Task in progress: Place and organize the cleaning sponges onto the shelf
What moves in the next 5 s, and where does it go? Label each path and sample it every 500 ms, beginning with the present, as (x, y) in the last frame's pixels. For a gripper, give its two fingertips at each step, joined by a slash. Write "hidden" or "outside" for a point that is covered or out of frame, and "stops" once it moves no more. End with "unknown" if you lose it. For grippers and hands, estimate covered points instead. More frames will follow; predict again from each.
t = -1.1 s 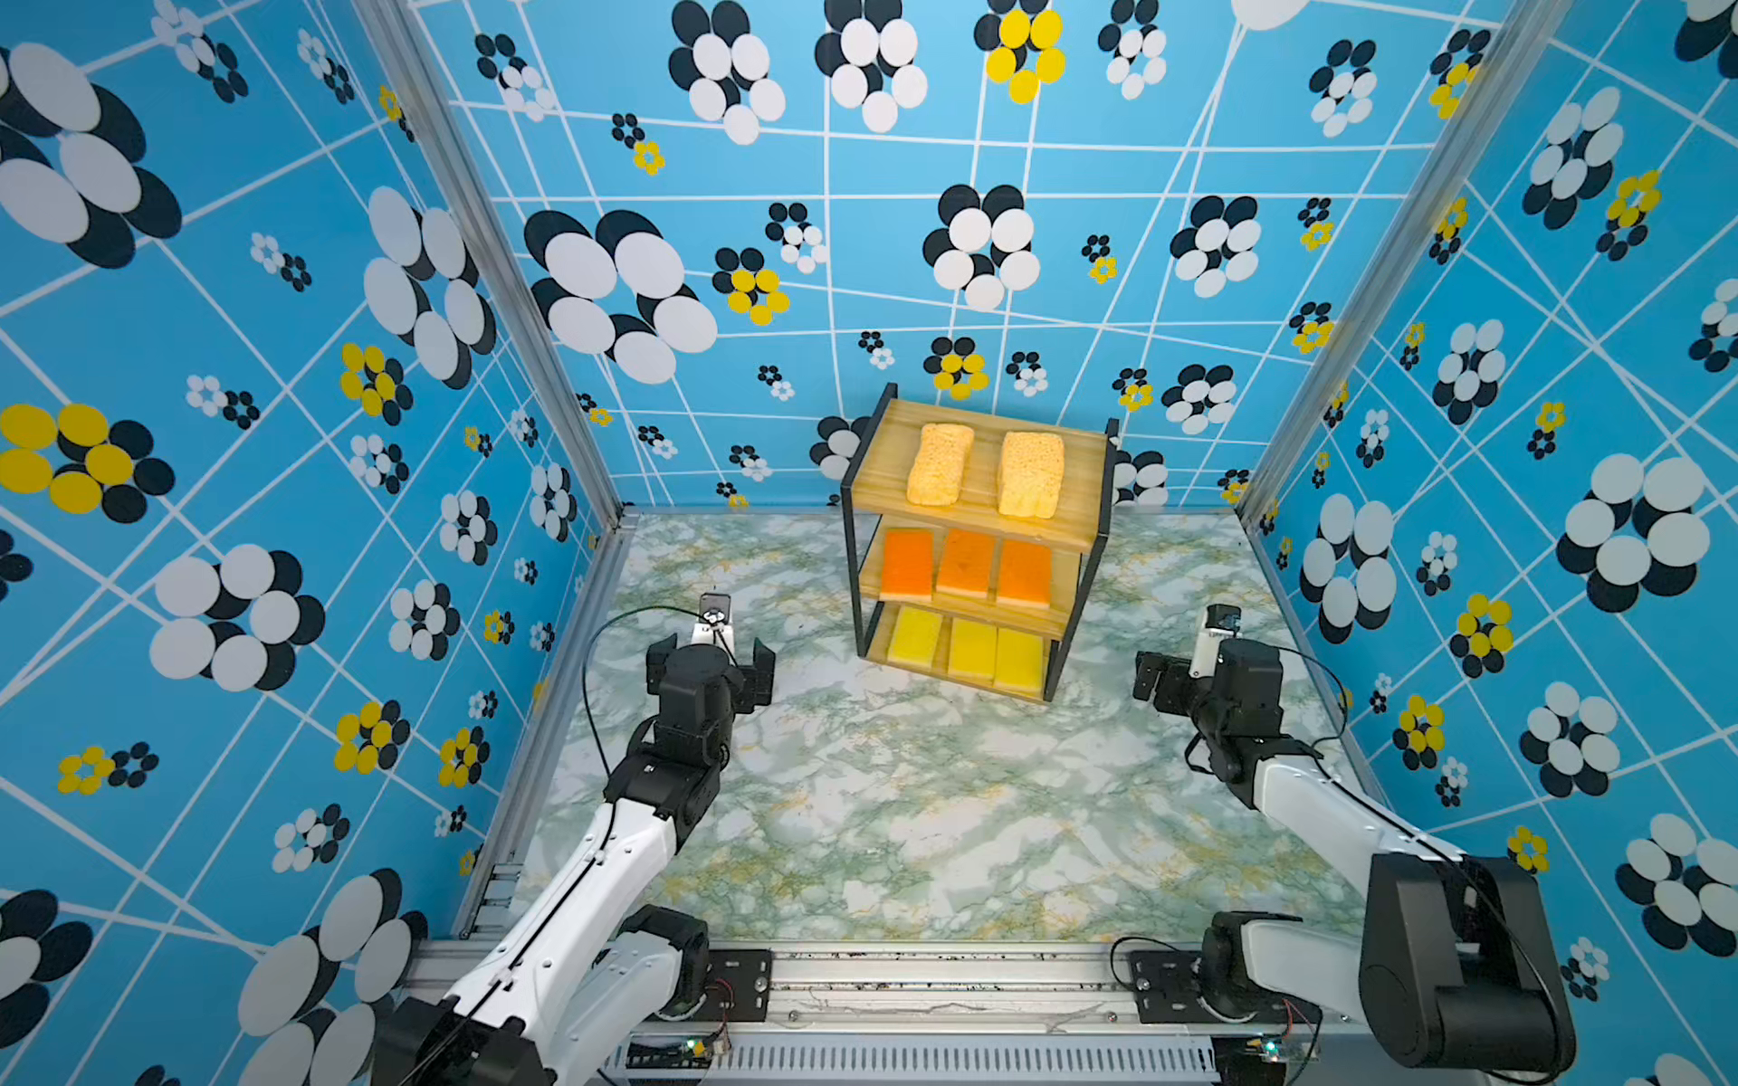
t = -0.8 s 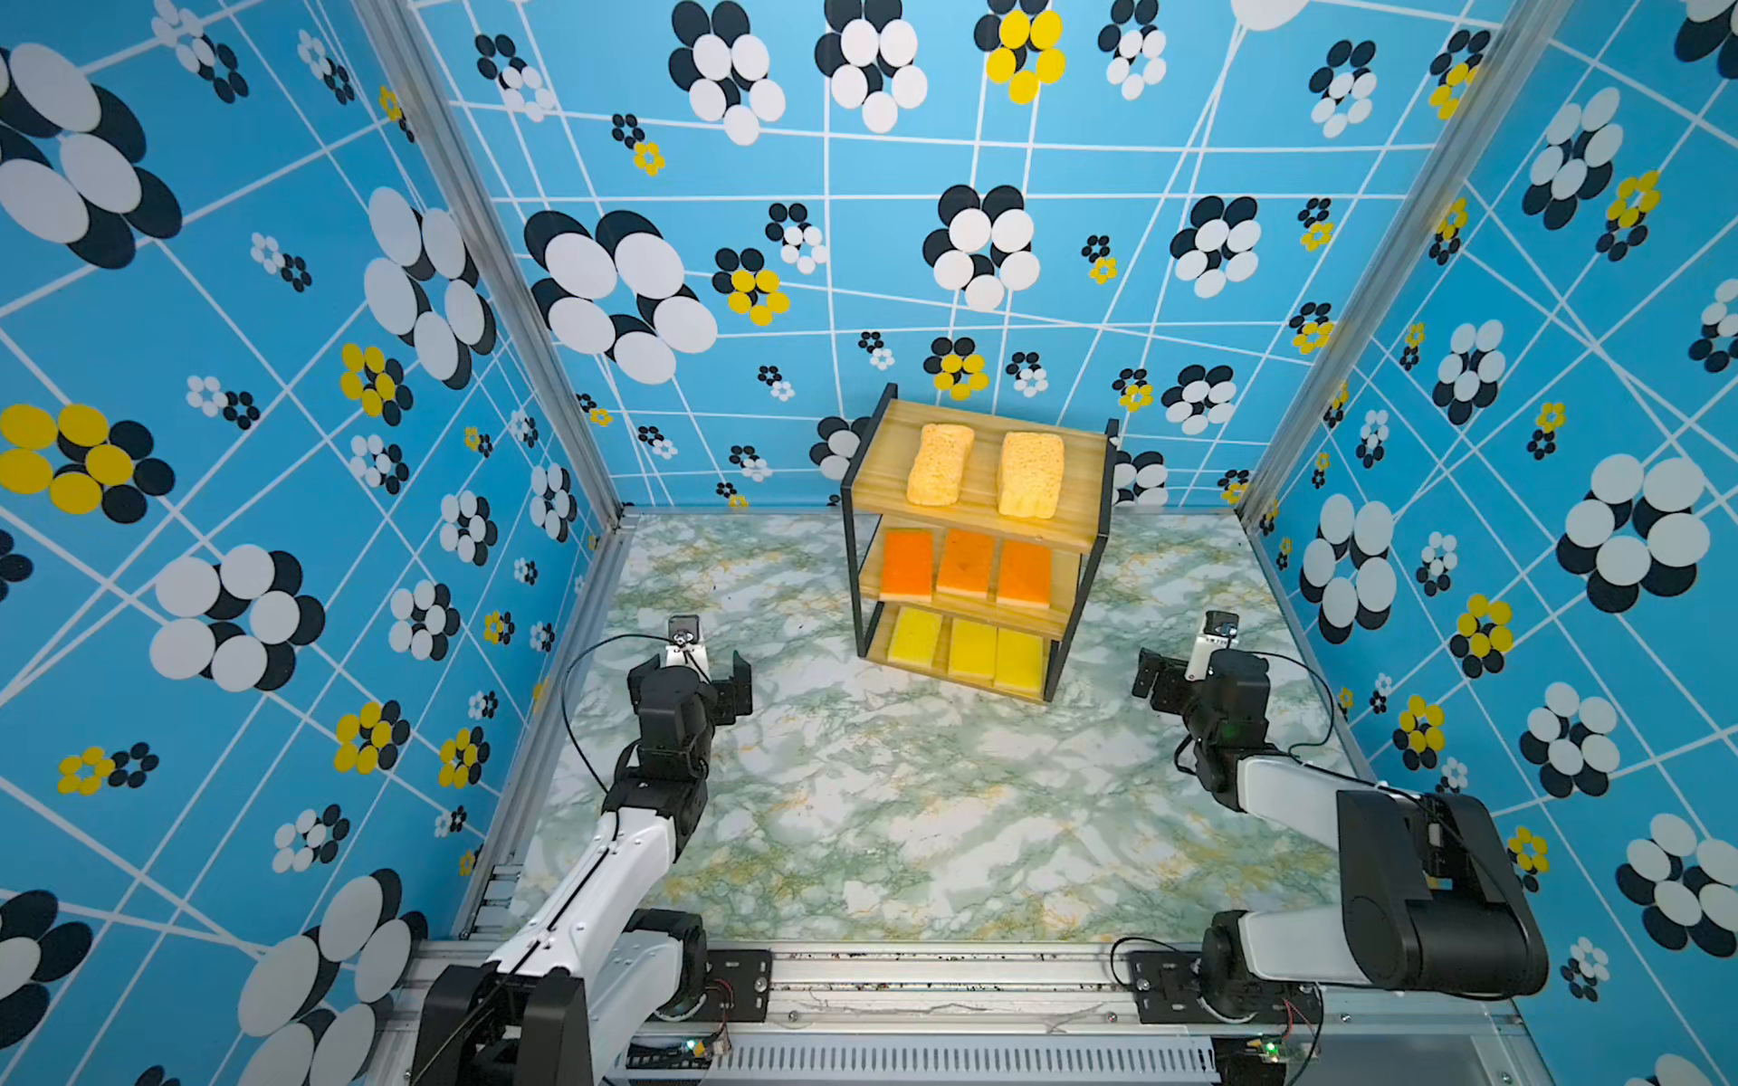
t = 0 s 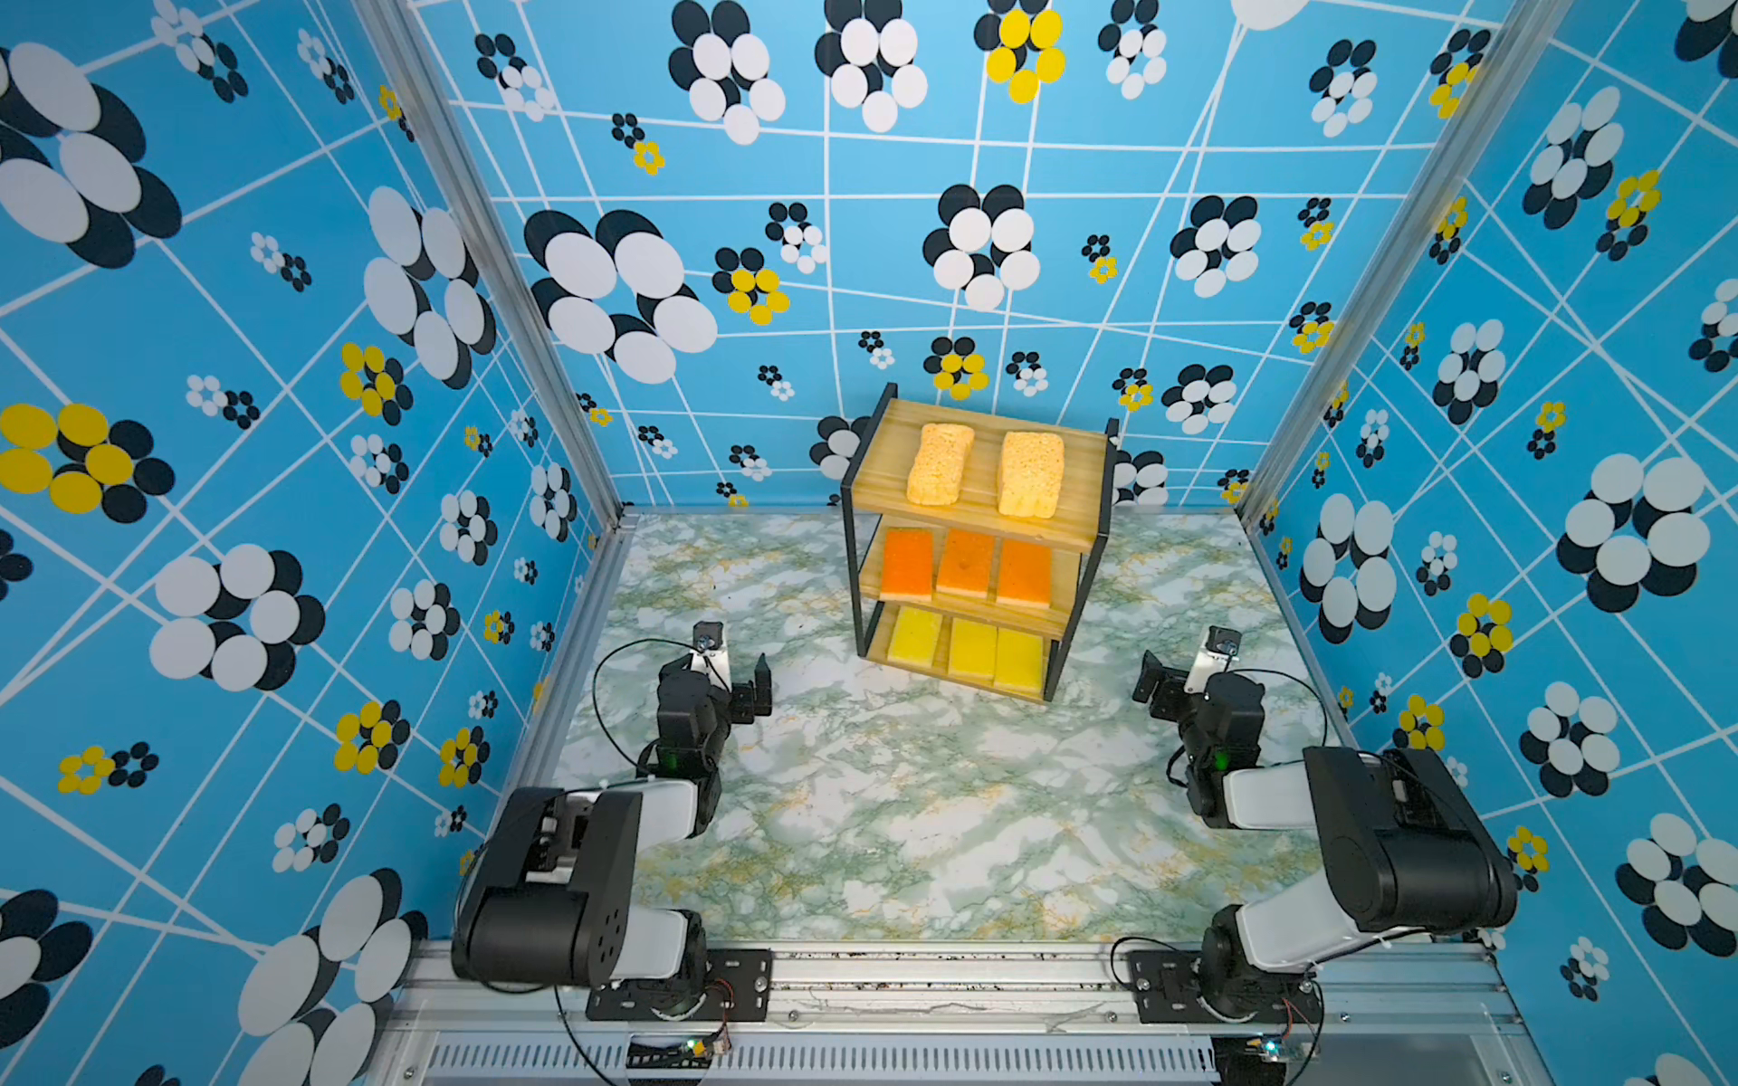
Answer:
robot's left gripper: (697, 656)/(763, 659) (697, 652)/(761, 652) (697, 653)/(761, 654) (721, 618)/(790, 628) (813, 622)/(877, 642) (871, 613)/(937, 638) (917, 614)/(975, 655) (906, 604)/(964, 643) stops

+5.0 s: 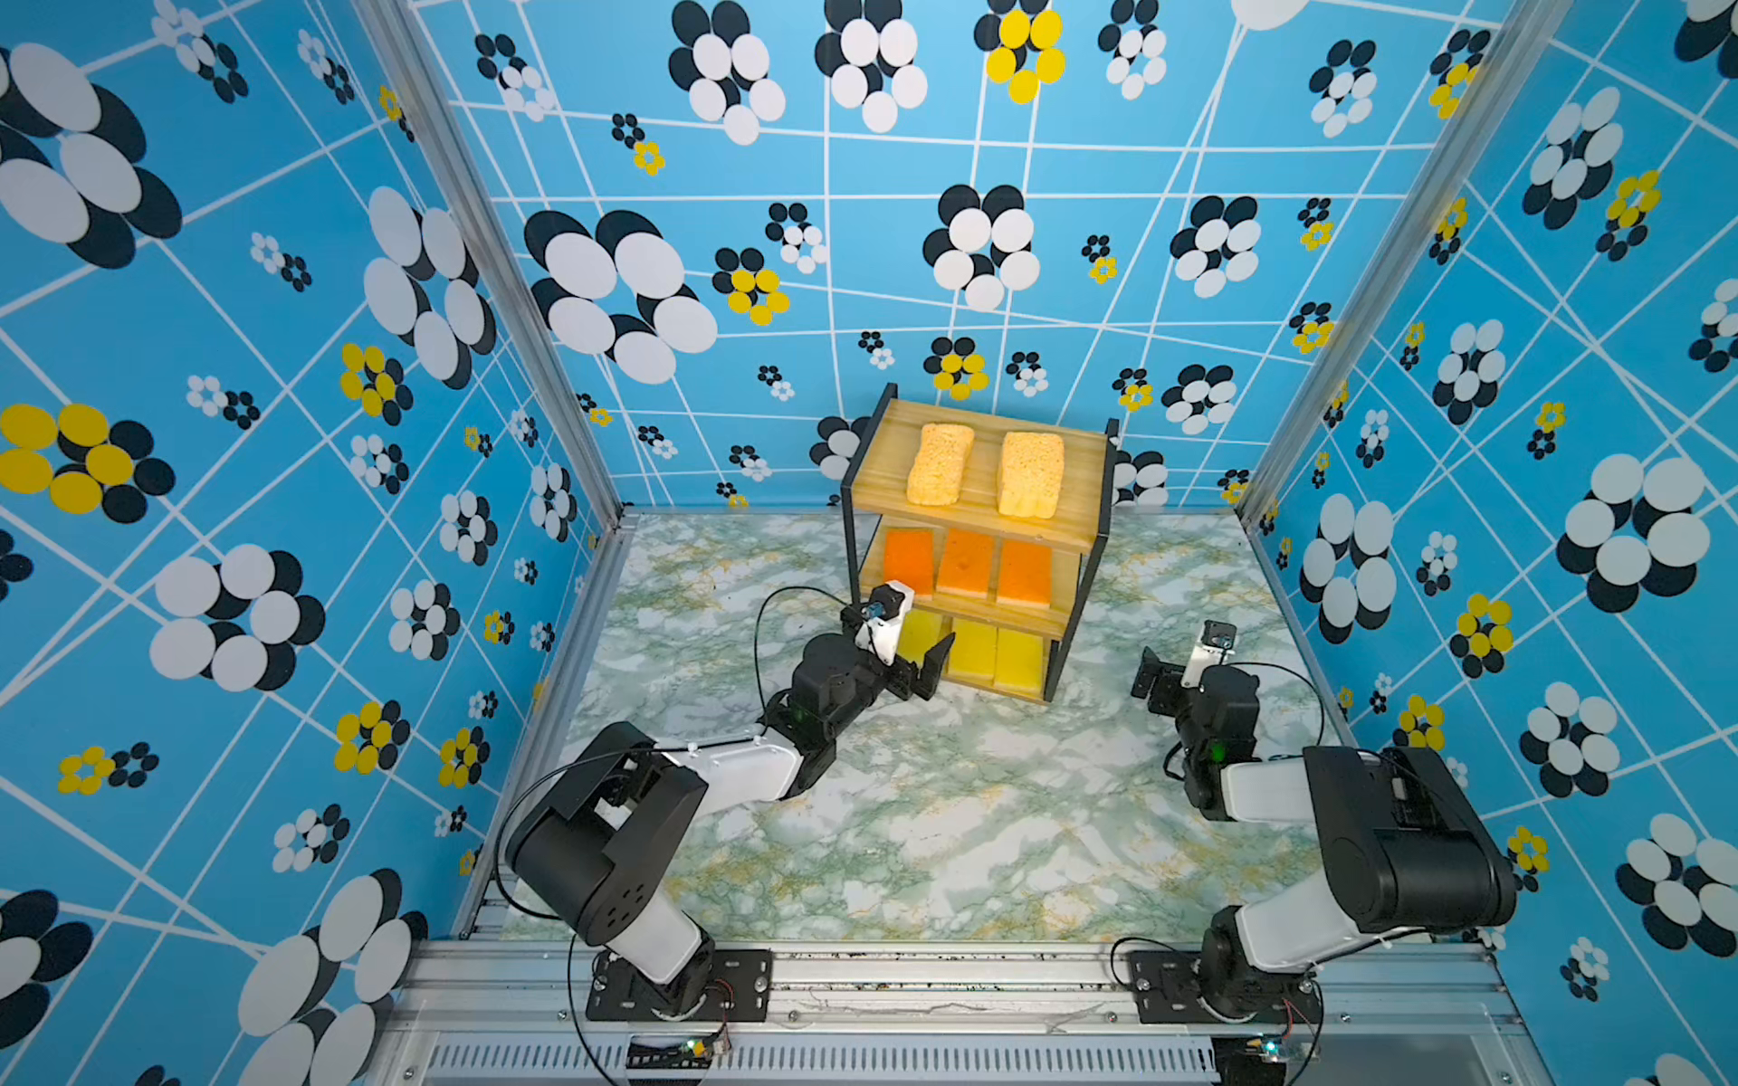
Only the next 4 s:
robot's left gripper: (895, 602)/(953, 636) (896, 590)/(954, 625) (888, 585)/(946, 618) (906, 598)/(965, 642) (723, 633)/(798, 646) (666, 670)/(738, 671) (692, 667)/(757, 669) (690, 648)/(755, 646) (692, 654)/(757, 652)

